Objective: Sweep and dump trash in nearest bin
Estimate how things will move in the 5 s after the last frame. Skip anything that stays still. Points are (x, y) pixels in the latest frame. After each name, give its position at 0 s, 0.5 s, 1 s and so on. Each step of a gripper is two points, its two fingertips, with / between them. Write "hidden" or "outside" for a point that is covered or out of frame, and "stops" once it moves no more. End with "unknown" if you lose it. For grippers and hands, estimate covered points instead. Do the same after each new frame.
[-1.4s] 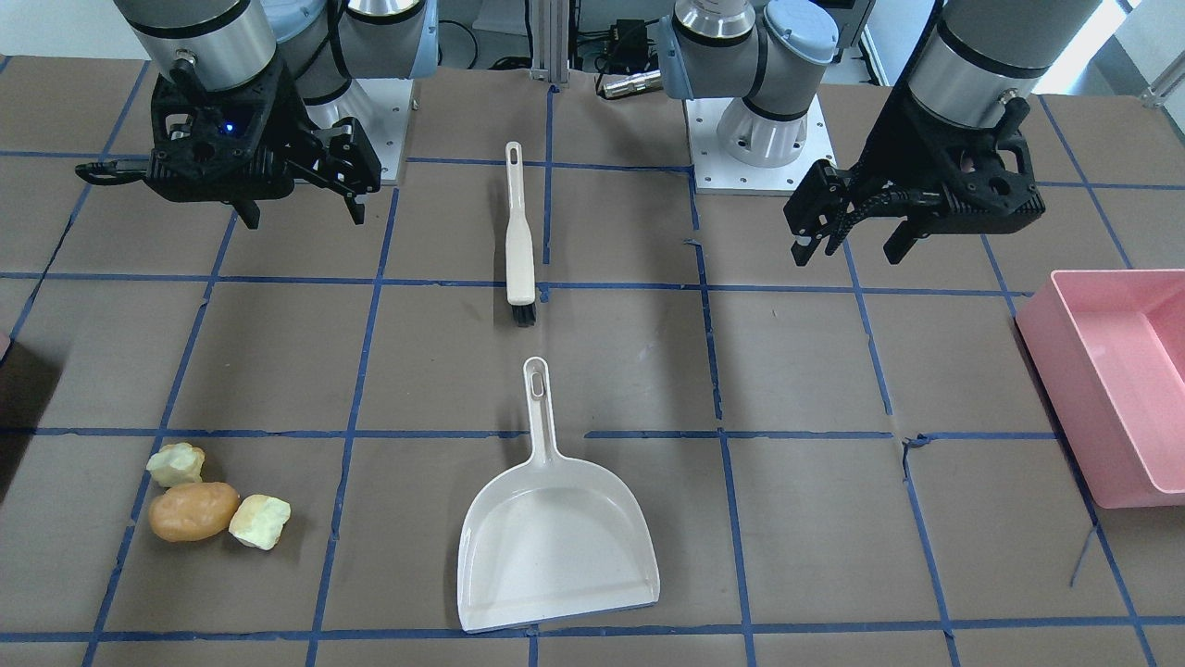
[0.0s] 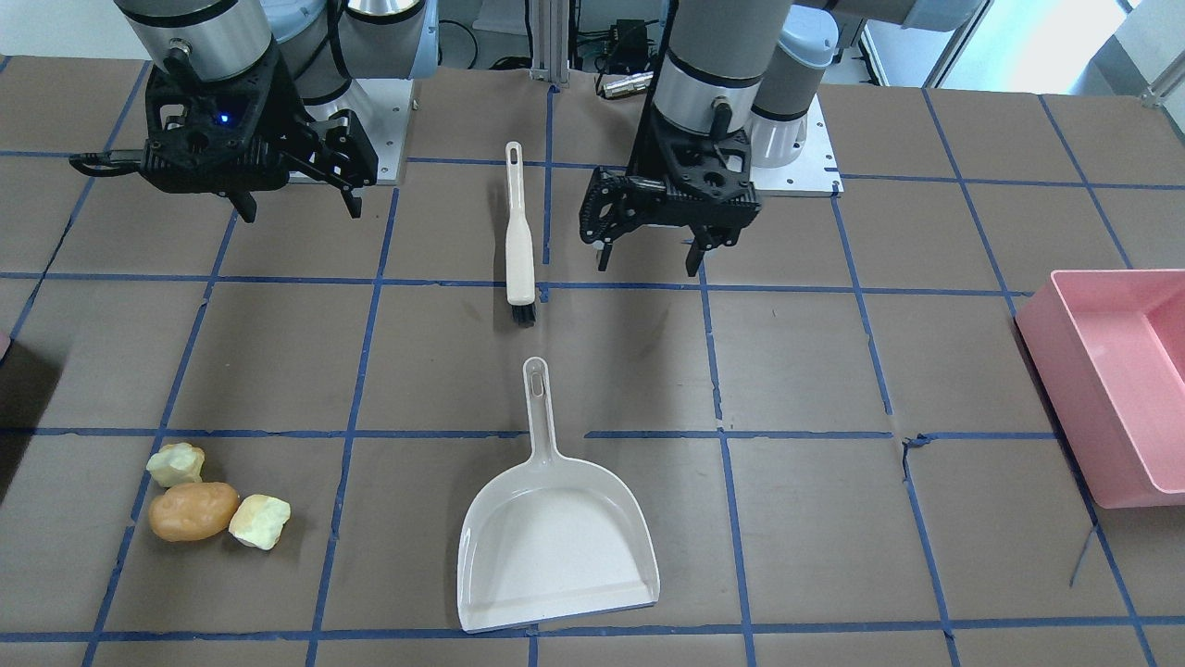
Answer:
robot's left gripper: (688, 272)/(607, 267) (622, 268)/(549, 263) (579, 235)/(510, 231) (553, 214)/(489, 210) (548, 199)/(487, 197) (550, 198)/(491, 199) (543, 188)/(485, 187) (543, 185)/(485, 184) (539, 186)/(486, 185) (535, 192)/(484, 191) (516, 194)/(497, 194)

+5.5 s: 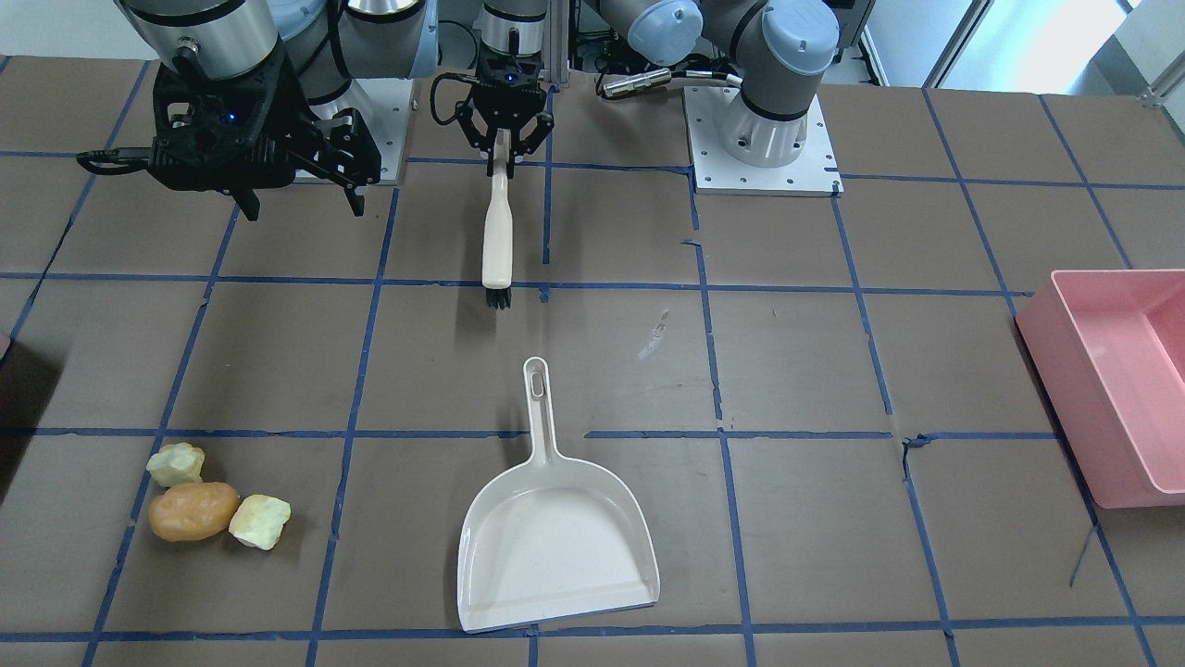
white hand brush with dark bristles: (498, 222) (505, 180) (512, 138) (611, 209) (711, 280) (810, 351) (821, 362) (795, 367) (762, 372) (729, 377) (571, 452)
white dustpan: (554, 521) (554, 521) (554, 521) (554, 521) (554, 521) (554, 521) (554, 521) (488, 524) (399, 529) (310, 533) (178, 514)
robot's left gripper: (508, 176)/(491, 175) (505, 118)/(487, 116) (532, 78)/(511, 76) (626, 140)/(603, 139) (762, 219)/(738, 217) (830, 260)/(807, 258) (830, 265)/(807, 262) (824, 265)/(801, 263) (788, 274)/(765, 272) (740, 283)/(718, 281) (561, 366)/(539, 363)
robot's right gripper: (357, 210)/(261, 214) (358, 211)/(261, 215) (367, 219)/(273, 224) (409, 276)/(322, 287) (506, 354)/(424, 370) (574, 404)/(503, 414) (574, 407)/(510, 416) (552, 415)/(528, 419) (521, 419)/(495, 423) (334, 396)/(303, 400) (65, 369)/(30, 383)

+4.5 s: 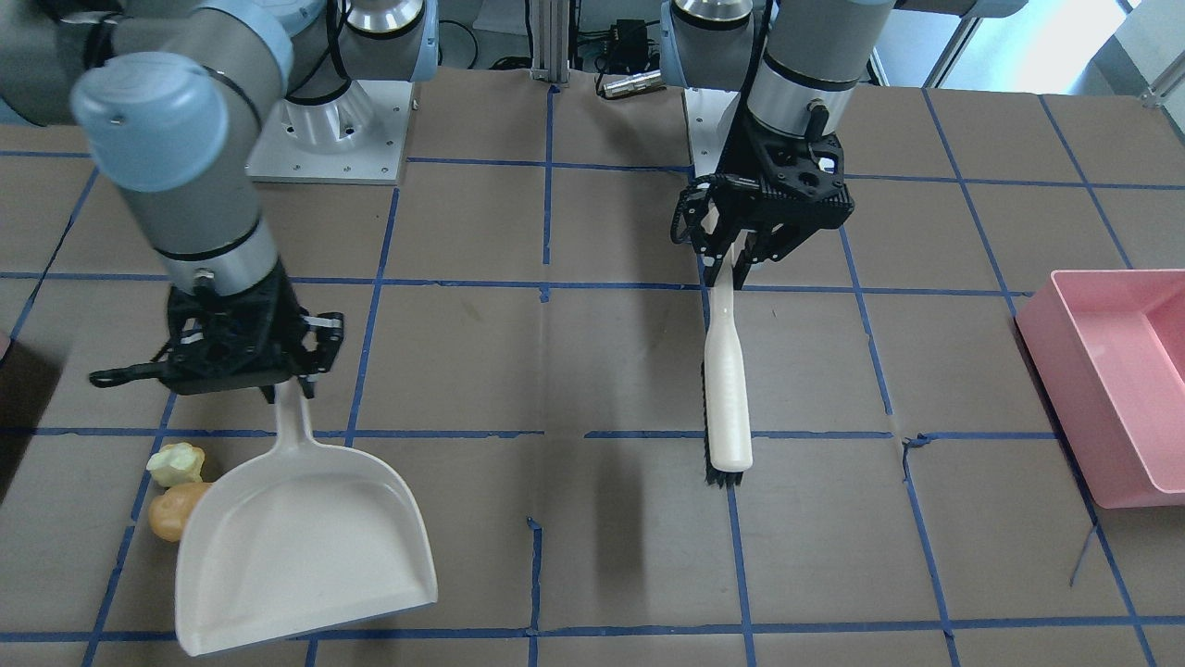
white hand brush with dark bristles: (726, 378) (555, 460) (385, 541) (354, 517) (322, 493) (287, 470) (229, 457) (180, 432) (139, 391) (224, 431) (262, 453)
white dustpan: (302, 534) (164, 512) (28, 491) (42, 486) (55, 481) (69, 477) (82, 483) (92, 486) (100, 487) stops
brown potato: (193, 511) (193, 511) (193, 511) (192, 511) (191, 511) (184, 510) (143, 505) (118, 506) stops
pale yellow lumpy scrap: (176, 463) (176, 463) (176, 463) (176, 463) (176, 463) (176, 463) hidden hidden (205, 461) stops
pale bread chunk with orange crust: (259, 521) (259, 521) (259, 521) (256, 520) (253, 519) (244, 518) (212, 512) (198, 508) (207, 505) stops
robot's left gripper: (728, 287)/(705, 285) (543, 377)/(521, 374) (418, 446)/(396, 444) (353, 441)/(332, 439) (338, 400)/(318, 398) (323, 394)/(303, 391) (276, 379)/(255, 375) (210, 358)/(189, 353) (165, 304)/(141, 299) (257, 341)/(235, 337) (333, 392)/(311, 389)
robot's right gripper: (312, 393)/(281, 398) (39, 366)/(4, 382) outside outside outside outside outside outside stops

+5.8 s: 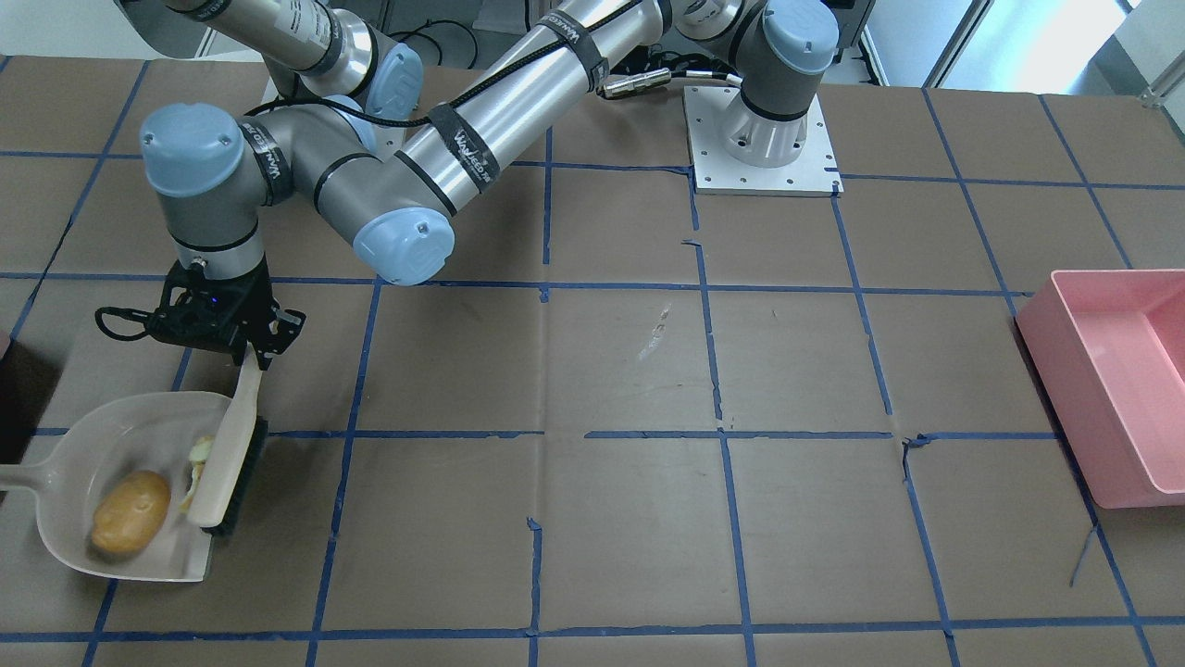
white hand brush with dark bristles: (233, 446) (181, 411) (191, 376) (350, 344) (510, 312) (550, 293) (549, 278) (547, 263) stops
white dustpan: (122, 484) (127, 486) (115, 475) (65, 432) (15, 389) hidden hidden hidden hidden hidden hidden
pale yellow lumpy scrap: (207, 452) (197, 441) (189, 434) hidden hidden hidden hidden hidden hidden hidden hidden
pale bread chunk with orange crust: (202, 493) (175, 477) (156, 465) hidden hidden hidden hidden hidden hidden hidden hidden
robot's left gripper: (264, 367)/(243, 364) (204, 332)/(182, 328) (204, 304)/(181, 299) (370, 322)/(347, 319) (543, 250)/(523, 249) (578, 193)/(560, 194) (559, 180)/(541, 179) (555, 197)/(538, 194) (562, 204)/(546, 201) stops

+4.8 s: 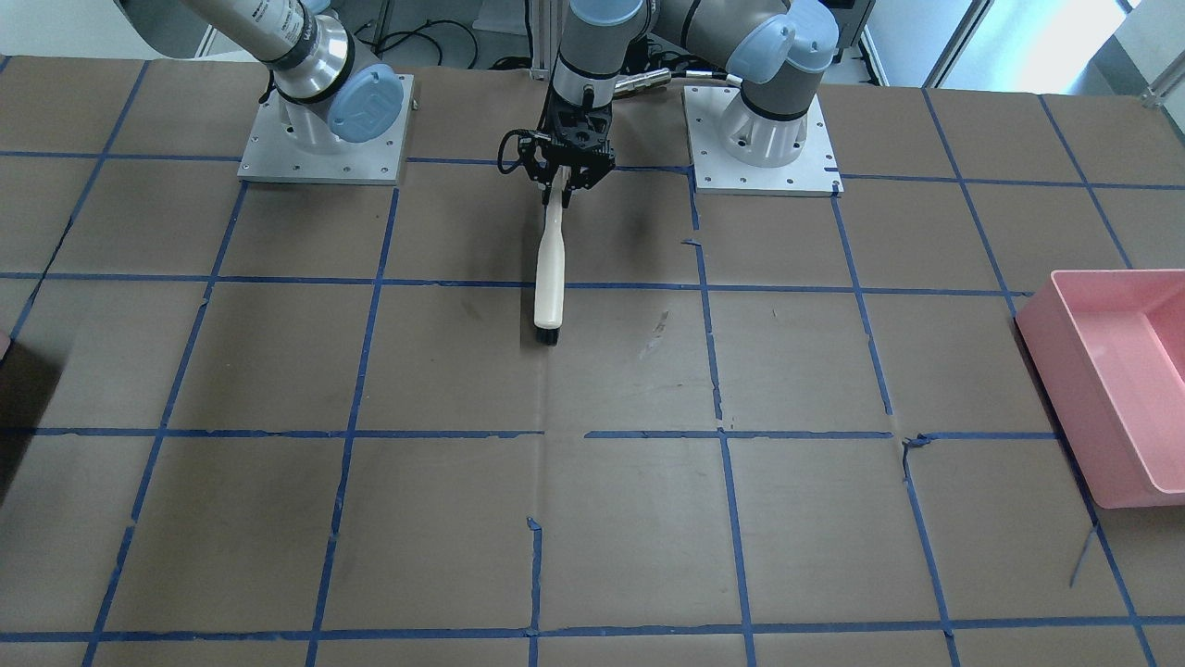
white hand brush with dark bristles: (550, 261) (540, 262) (530, 263) (520, 264) (504, 268) (488, 273) (478, 276) stops
white dustpan: hidden hidden hidden (12, 355) (65, 407) (119, 459) (174, 499) (231, 513) (292, 527) (424, 543) (468, 540)
robot's left gripper: (562, 205)/(546, 203) (561, 206)/(545, 204) (563, 207)/(537, 203) (570, 206)/(520, 198) (562, 201)/(501, 188) (532, 208)/(472, 201) (514, 208)/(453, 207) (523, 219)/(460, 209) (642, 252)/(574, 237) (814, 218)/(730, 207) (907, 200)/(819, 189)
robot's right gripper: outside outside outside outside outside (46, 335)/(14, 352) (142, 366)/(110, 377) (189, 377)/(158, 386) (278, 390)/(248, 397) (421, 413)/(392, 417) (527, 424)/(502, 426)

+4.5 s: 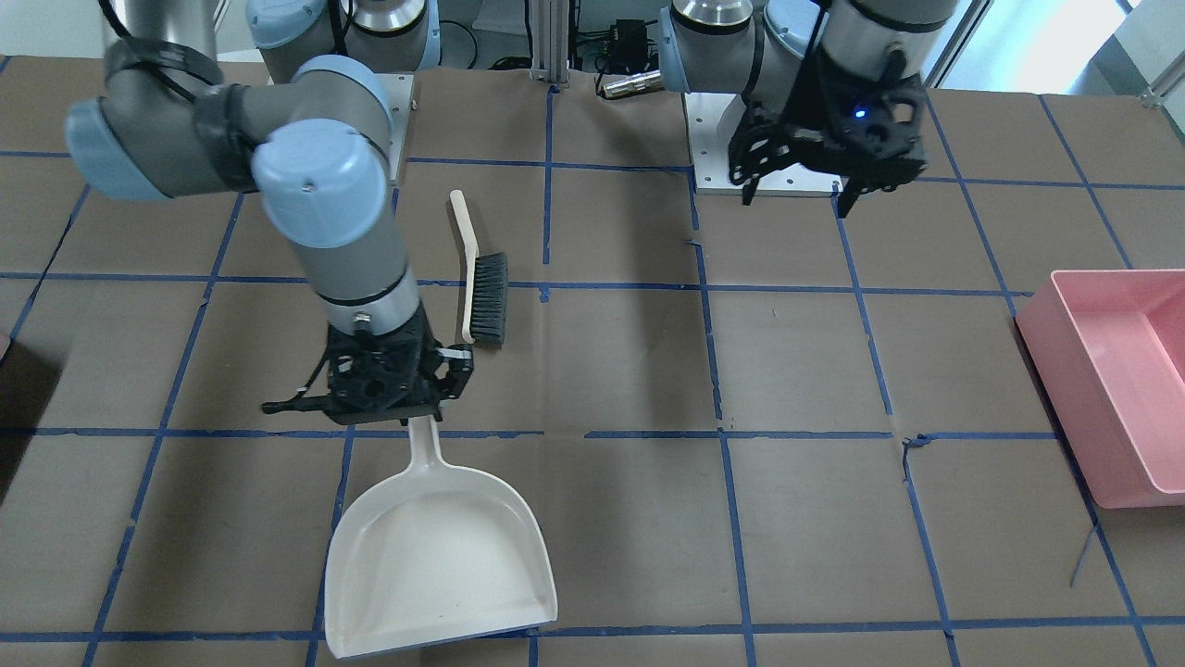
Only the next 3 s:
white dustpan: (437, 545) (471, 540) (505, 534) (533, 530) stops
robot's left gripper: (832, 214)/(746, 203) (906, 200)/(819, 190) (880, 197)/(800, 194) (872, 193)/(792, 191) (847, 189)/(766, 186) stops
robot's right gripper: (436, 414)/(408, 418) (531, 424)/(506, 426) (540, 421)/(515, 422) (544, 424)/(518, 425) (546, 415)/(480, 412) (464, 338)/(376, 330) (366, 213)/(272, 209)

